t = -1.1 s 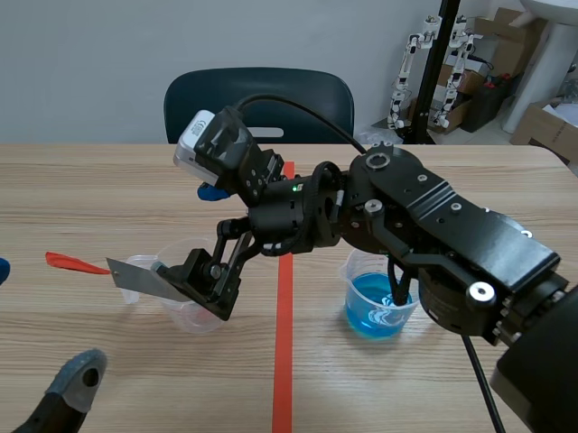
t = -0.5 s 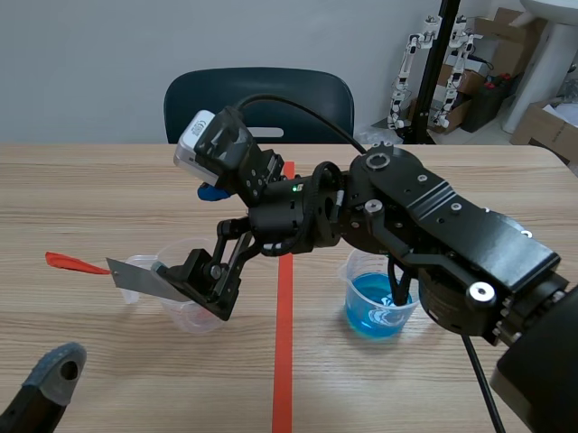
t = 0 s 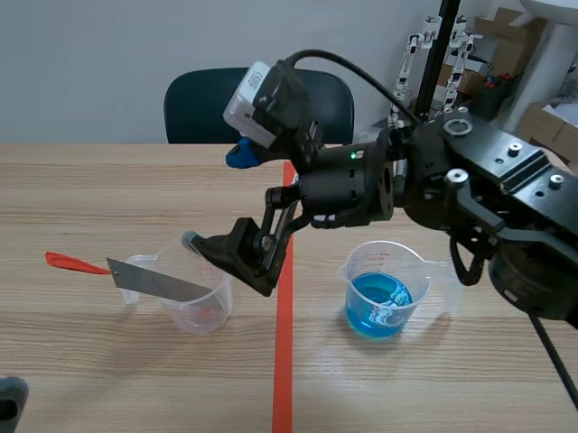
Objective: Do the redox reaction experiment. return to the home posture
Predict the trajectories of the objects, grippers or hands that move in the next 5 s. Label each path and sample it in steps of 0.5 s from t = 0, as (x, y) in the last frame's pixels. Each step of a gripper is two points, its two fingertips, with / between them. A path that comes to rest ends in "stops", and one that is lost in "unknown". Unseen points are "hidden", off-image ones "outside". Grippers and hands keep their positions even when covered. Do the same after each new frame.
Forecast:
robot's left gripper: outside/(2, 386) outside/(29, 348) (4, 222)/(81, 295) (46, 207)/(127, 273) (57, 188)/(140, 255) (57, 181)/(142, 249) (58, 214)/(140, 285) (61, 226)/(143, 302) stops
robot's right gripper: (196, 227)/(237, 156) (316, 172)/(362, 108) (408, 167)/(461, 102) (503, 199)/outside (536, 185)/outside (561, 199)/outside (534, 204)/outside (502, 235)/outside (496, 242)/outside stops

